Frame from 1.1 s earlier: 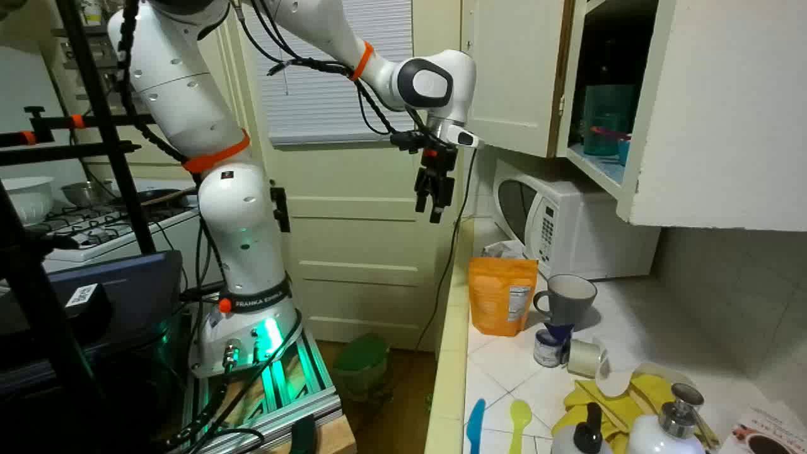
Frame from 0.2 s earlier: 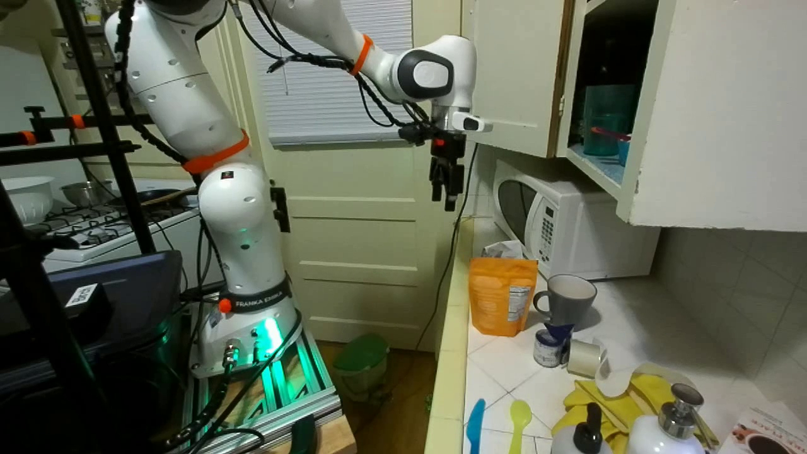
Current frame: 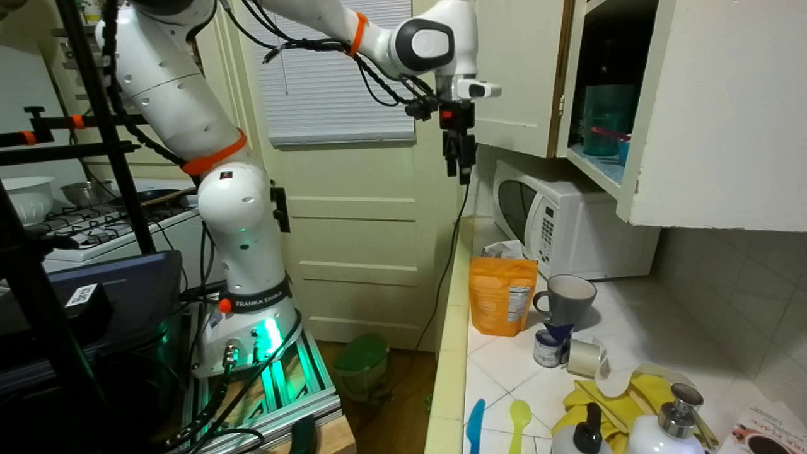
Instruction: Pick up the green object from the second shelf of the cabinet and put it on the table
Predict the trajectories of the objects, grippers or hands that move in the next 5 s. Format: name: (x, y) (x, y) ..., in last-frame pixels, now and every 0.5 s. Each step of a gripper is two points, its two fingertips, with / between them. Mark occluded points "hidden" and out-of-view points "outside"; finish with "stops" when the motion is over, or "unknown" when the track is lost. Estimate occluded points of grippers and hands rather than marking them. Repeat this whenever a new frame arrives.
gripper: (466, 183)/(454, 176) (506, 79)/(492, 88) (517, 49)/(506, 59) outside outside outside outside outside outside outside outside

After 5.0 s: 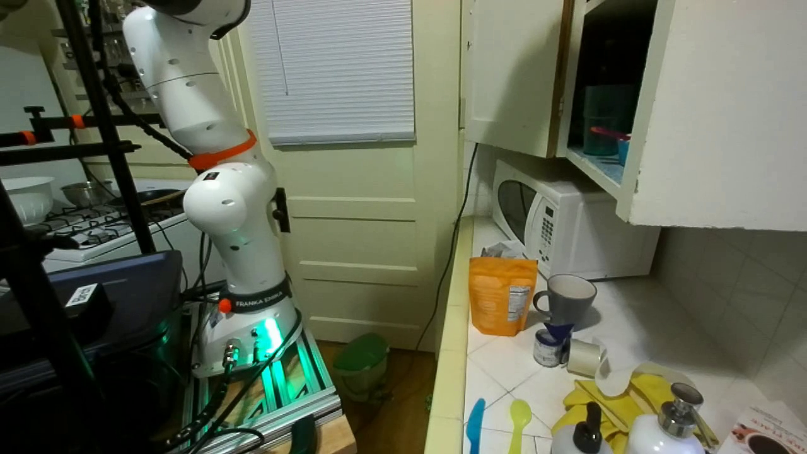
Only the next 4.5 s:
green packet: hidden (533, 28) (525, 56) (510, 108) (495, 161) (492, 190) (497, 204) (500, 216) hidden hidden
gripper: outside outside (529, 66)/(530, 66) (523, 94)/(523, 93) (498, 136)/(498, 136) (478, 187)/(478, 187) (488, 191)/(488, 190) (496, 199)/(496, 199) (495, 203)/(490, 196) (494, 178)/(493, 167)

